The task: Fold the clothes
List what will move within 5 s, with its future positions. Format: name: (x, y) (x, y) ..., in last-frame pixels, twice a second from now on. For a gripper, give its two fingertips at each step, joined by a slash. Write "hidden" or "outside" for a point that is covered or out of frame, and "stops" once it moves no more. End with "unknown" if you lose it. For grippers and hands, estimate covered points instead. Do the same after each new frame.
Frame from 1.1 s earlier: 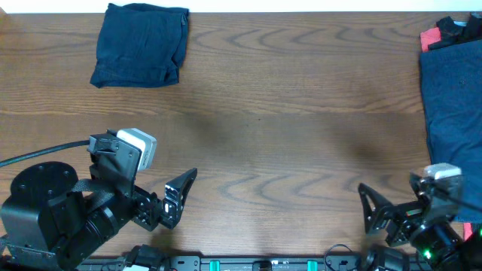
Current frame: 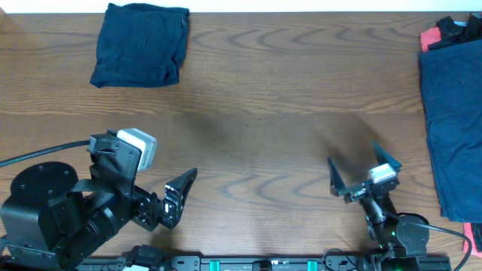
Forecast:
robot's left gripper: (148, 149)/(194, 173) (148, 149)/(194, 173) (148, 149)/(194, 173) (149, 165)/(194, 187) (164, 138)/(205, 160) (168, 140)/(205, 156) (143, 144)/(183, 152) (139, 148)/(179, 152) (138, 152)/(177, 154) stops
robot's right gripper: (330, 157)/(371, 142) (340, 155)/(381, 147) stops

